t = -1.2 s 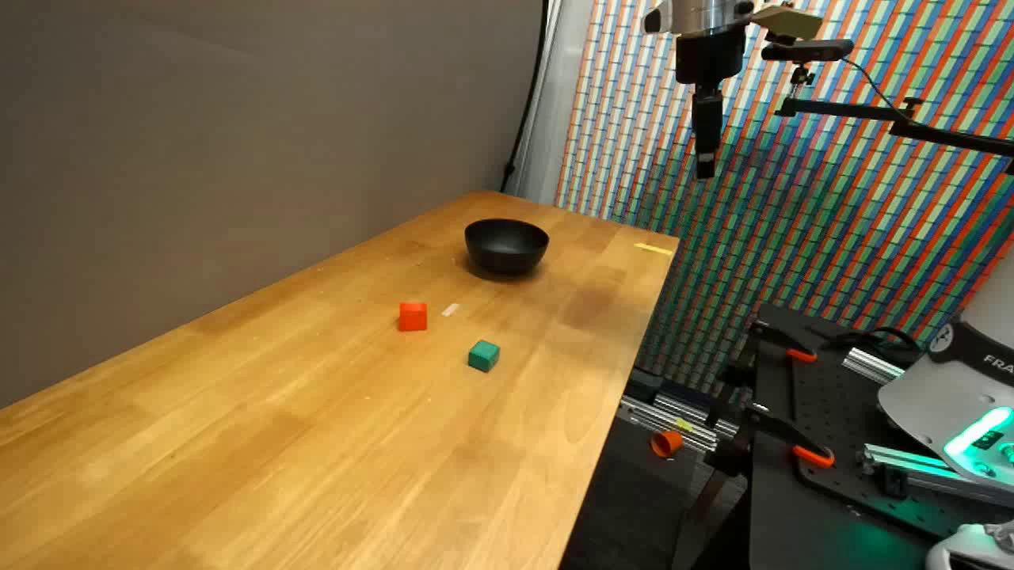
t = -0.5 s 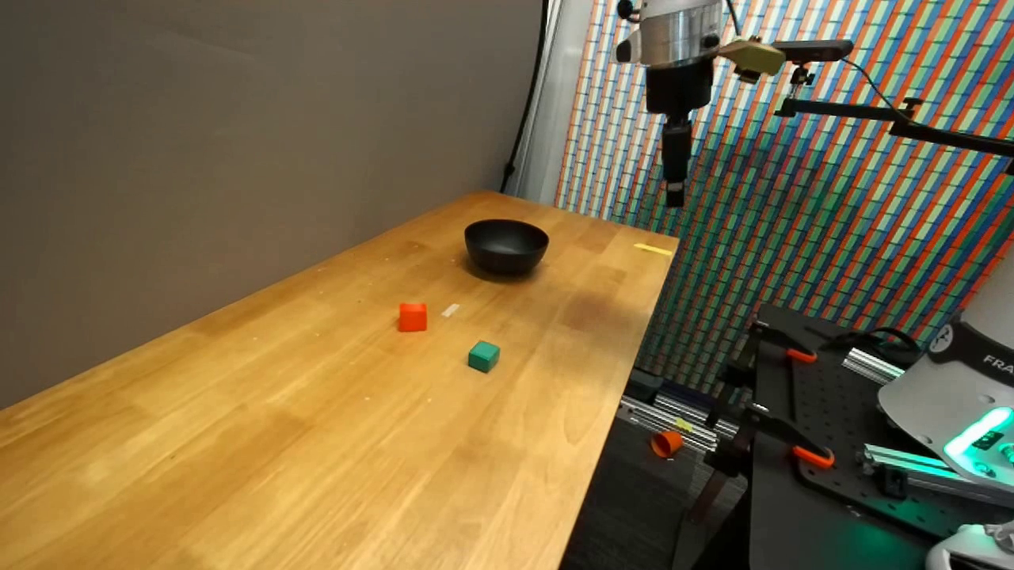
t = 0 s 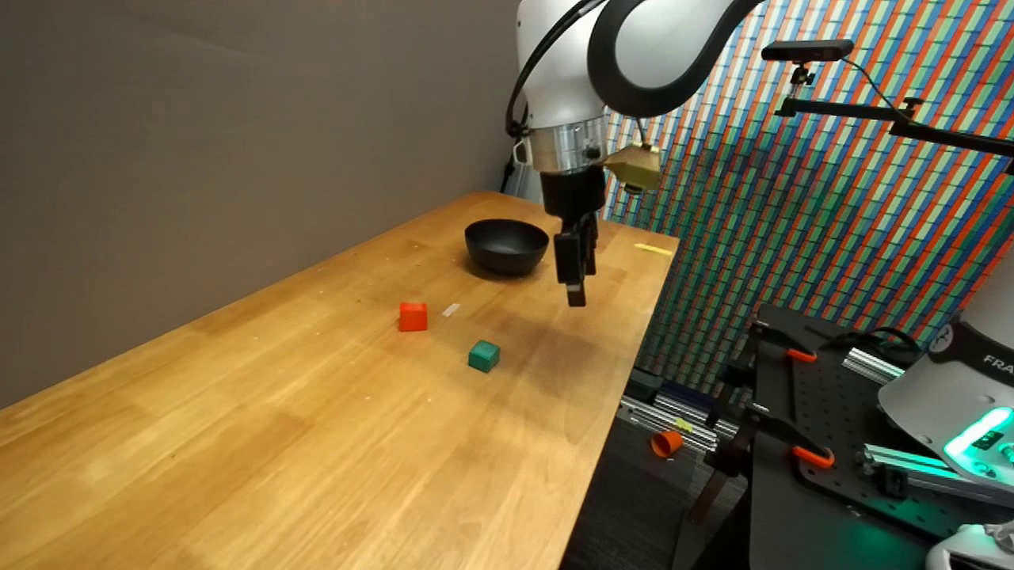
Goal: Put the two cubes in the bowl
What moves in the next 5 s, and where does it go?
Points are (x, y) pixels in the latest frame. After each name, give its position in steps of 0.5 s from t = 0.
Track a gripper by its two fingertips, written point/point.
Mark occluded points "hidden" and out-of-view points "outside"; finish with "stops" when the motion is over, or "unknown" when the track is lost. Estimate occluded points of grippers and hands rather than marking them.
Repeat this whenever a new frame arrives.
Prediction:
green cube: (483, 356) (484, 356) (484, 355) (490, 341) (513, 269) (524, 237) (513, 244) (496, 247) stops
gripper: (587, 274)/(578, 304) (532, 316)/(514, 351) (509, 337)/(487, 373) (491, 341)/(479, 359) (524, 258)/(512, 271) (528, 207)/(515, 221) (527, 205)/(501, 232) (485, 247)/(450, 273) (461, 278)/(427, 303) (438, 301)/(407, 329) (422, 313)/(405, 332)

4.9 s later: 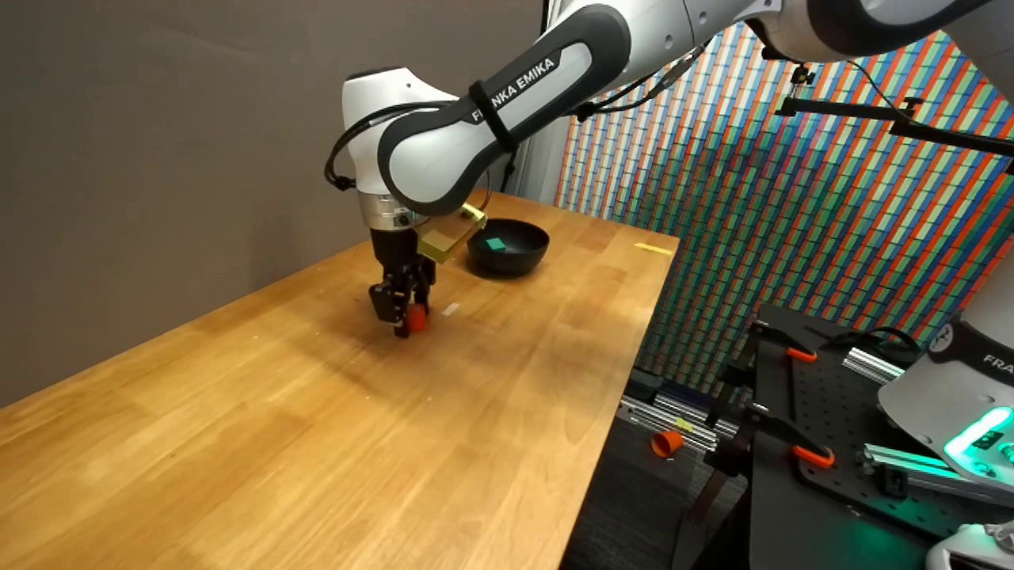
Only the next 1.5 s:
red cube: (410, 318) (421, 275) (469, 199) (511, 243)
gripper: (423, 312)/(404, 334) (435, 272)/(423, 287) (483, 197)/(470, 212) (536, 208)/(516, 233)

